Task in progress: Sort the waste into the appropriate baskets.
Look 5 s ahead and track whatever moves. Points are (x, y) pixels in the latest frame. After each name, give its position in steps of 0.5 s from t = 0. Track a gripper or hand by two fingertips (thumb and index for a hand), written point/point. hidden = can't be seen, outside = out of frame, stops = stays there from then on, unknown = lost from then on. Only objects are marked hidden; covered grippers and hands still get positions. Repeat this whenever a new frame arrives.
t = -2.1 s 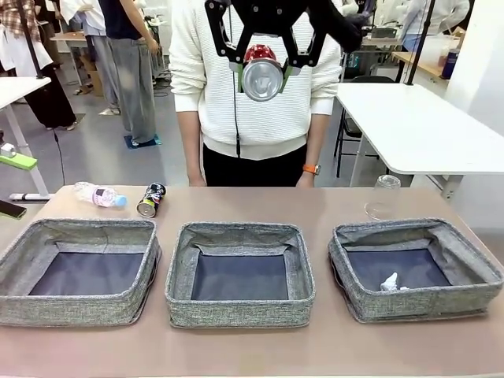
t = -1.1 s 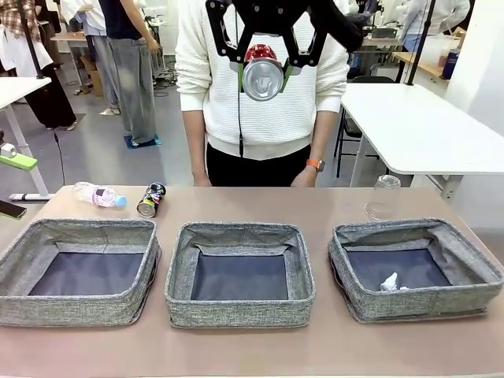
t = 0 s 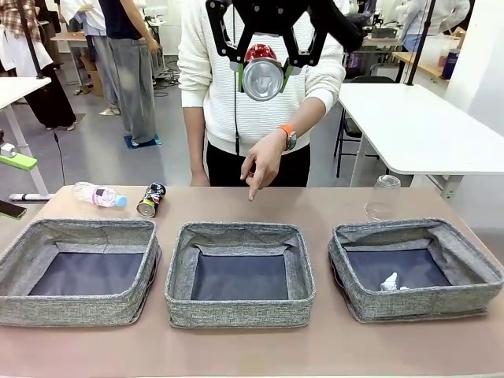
crushed red soda can: (262, 72) (242, 129) (237, 232) (243, 265) (245, 282) stops
hand on the left: (209, 190)/(202, 200) (209, 190)/(202, 200) (209, 190)/(202, 200) (209, 190)/(202, 201) (207, 191)/(201, 202) (198, 193)/(192, 204) (195, 193)/(189, 204) (194, 193)/(187, 203) (192, 193)/(186, 203) (203, 192)/(197, 202) (204, 188)/(200, 198)
hand on the right: (242, 178)/(251, 200) (243, 178)/(253, 200) (244, 178)/(253, 200) (244, 178)/(253, 201) (244, 177)/(253, 199) (282, 188)/(287, 201) (288, 190)/(293, 201) (286, 190)/(291, 200) (285, 190)/(290, 200) (292, 190)/(297, 200) (294, 190)/(299, 200)
robot's right gripper: (277, 97)/(243, 94) (262, 143)/(231, 141) (253, 232)/(227, 234) (261, 220)/(228, 221) (267, 217)/(219, 218) (256, 199)/(207, 183) (380, 154)/(371, 96) (398, 174)/(403, 124) (486, 214)/(476, 160) (466, 206)/(461, 152) (466, 205)/(461, 151)

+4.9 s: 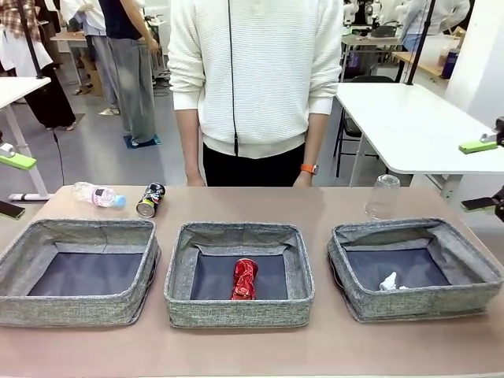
hand on the left: (205, 191)/(198, 202) (202, 175)/(206, 186) (180, 152)/(166, 170) (180, 154)/(164, 175) (181, 155)/(165, 175) (182, 155)/(166, 175) (182, 155)/(166, 176) (183, 155)/(167, 176) (183, 156)/(168, 176) (185, 157)/(169, 176) (187, 159)/(172, 177)
hand on the right: (294, 190)/(298, 200) (297, 190)/(302, 200) (301, 187)/(305, 197) stops
robot's left gripper: (32, 169)/(23, 212) (32, 169)/(23, 212) (32, 169)/(23, 212) (32, 169)/(23, 212) (123, 186)/(89, 200) (152, 193)/(117, 193) (152, 193)/(117, 193) (151, 194)/(116, 191) (156, 201)/(123, 199) (167, 199)/(137, 199) (160, 204)/(150, 204)

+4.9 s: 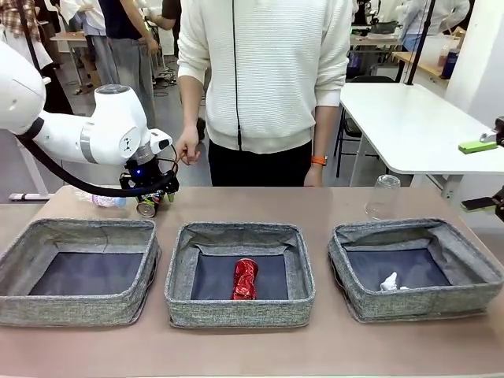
black Pepsi can: (151, 200) (150, 201) (146, 195) (134, 187) (106, 173) (82, 162) (120, 136) (187, 64) (220, 32) (225, 28) (226, 31)
hand on the left: (187, 158)/(171, 176) (187, 160)/(174, 179) (186, 160)/(173, 179) (186, 176)/(178, 188) (188, 186)/(182, 195) (187, 189)/(181, 199) (186, 190)/(181, 200) (194, 190)/(188, 201) (203, 189)/(196, 200) stops
hand on the right: (304, 187)/(308, 197) (303, 187)/(307, 197) (302, 187)/(306, 197) (293, 187)/(297, 197) (284, 187)/(289, 197) (281, 187)/(286, 197) (285, 188)/(289, 198) (291, 189)/(296, 199) (298, 189)/(303, 200) (302, 190)/(307, 200) (297, 190)/(302, 200)
robot's left gripper: (164, 204)/(149, 204) (154, 205)/(150, 205) (154, 206)/(147, 205) (145, 201)/(144, 201) (120, 184)/(120, 184) (94, 175)/(94, 175) (119, 162)/(119, 162) (195, 85)/(194, 85) (230, 63)/(229, 63) stops

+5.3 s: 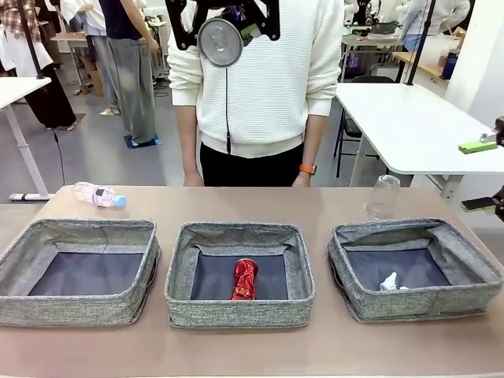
crushed red soda can: (244, 282) (244, 282) (244, 282) (244, 282) (244, 282) (244, 282) (244, 282) (244, 282) (244, 282) (250, 284) (257, 286)
black Pepsi can: (227, 35) (228, 29) (228, 29) (228, 29) (223, 122) (218, 214) (218, 248) (222, 245) (226, 246) (223, 250) (209, 263)
hand on the left: (202, 189)/(196, 199) (207, 188)/(201, 198) (227, 165)/(233, 175) (234, 176)/(223, 202) outside outside outside outside outside outside outside
robot's left gripper: (231, 70)/(230, 70) (232, 65)/(231, 65) (232, 65)/(231, 65) (232, 65)/(231, 65) (233, 67)/(232, 67) (233, 186)/(233, 186) (222, 261)/(222, 261) (229, 245)/(225, 246) (235, 244)/(217, 248) (242, 228)/(202, 239) (244, 226)/(199, 239)

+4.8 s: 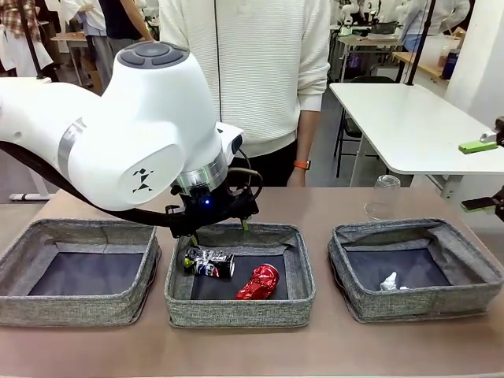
hand on the left: outside outside outside (179, 192)/(173, 202) (184, 192)/(179, 202) (187, 187)/(180, 197) (165, 166)/(152, 176) (143, 145)/(124, 155) (143, 158)/(119, 173) stops
hand on the right: (287, 189)/(292, 199) (279, 189)/(283, 199) (276, 189)/(281, 200) (274, 190)/(278, 200) (278, 190)/(282, 201) (285, 191)/(290, 202) (290, 192)/(295, 202) (295, 192)/(299, 202) stops
robot's left gripper: (244, 227)/(199, 239) (269, 222)/(222, 238) (153, 123)/(131, 171) outside (20, 154)/(14, 204) (15, 153)/(10, 204) (15, 153)/(10, 204) (15, 153)/(10, 204) (15, 153)/(10, 204) (44, 167)/(31, 197) (78, 182)/(58, 172)

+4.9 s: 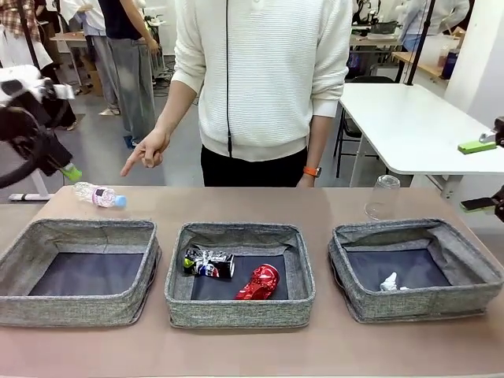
hand on the left: (146, 160)/(122, 176) (147, 160)/(123, 176) (148, 160)/(125, 176) (149, 160)/(126, 176) (150, 160)/(127, 176) (151, 160)/(128, 176) stops
robot's left gripper: (75, 177)/(55, 174) (75, 204)/(60, 179) (74, 202)/(62, 179) (74, 202)/(62, 179) (72, 202)/(64, 178) (74, 193)/(73, 172) (77, 190)/(85, 171) (100, 196)/(108, 178) (87, 205)/(99, 189) (91, 213)/(103, 197) (93, 213)/(103, 201)

